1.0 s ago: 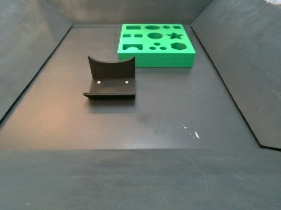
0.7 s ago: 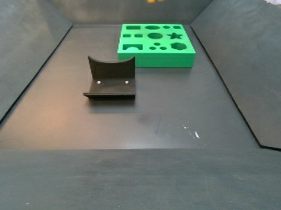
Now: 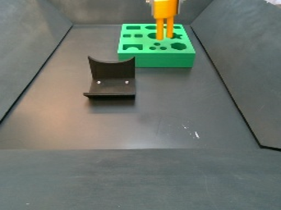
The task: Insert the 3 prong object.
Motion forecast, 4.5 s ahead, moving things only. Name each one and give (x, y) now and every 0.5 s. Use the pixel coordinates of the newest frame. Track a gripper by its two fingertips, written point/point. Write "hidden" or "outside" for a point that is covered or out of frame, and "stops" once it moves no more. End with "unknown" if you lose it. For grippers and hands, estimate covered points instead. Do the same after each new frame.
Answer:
orange three-prong peg: (165, 15) (162, 23) (159, 26) (158, 28) (157, 31) (157, 33) (158, 35) (158, 36) stops
robot gripper: (153, 15)/(178, 14) (151, 24)/(175, 22) (148, 27)/(172, 26) (147, 29)/(171, 29) (147, 33)/(169, 36) (147, 36)/(169, 40) (148, 39)/(170, 43) (148, 40)/(170, 44) stops

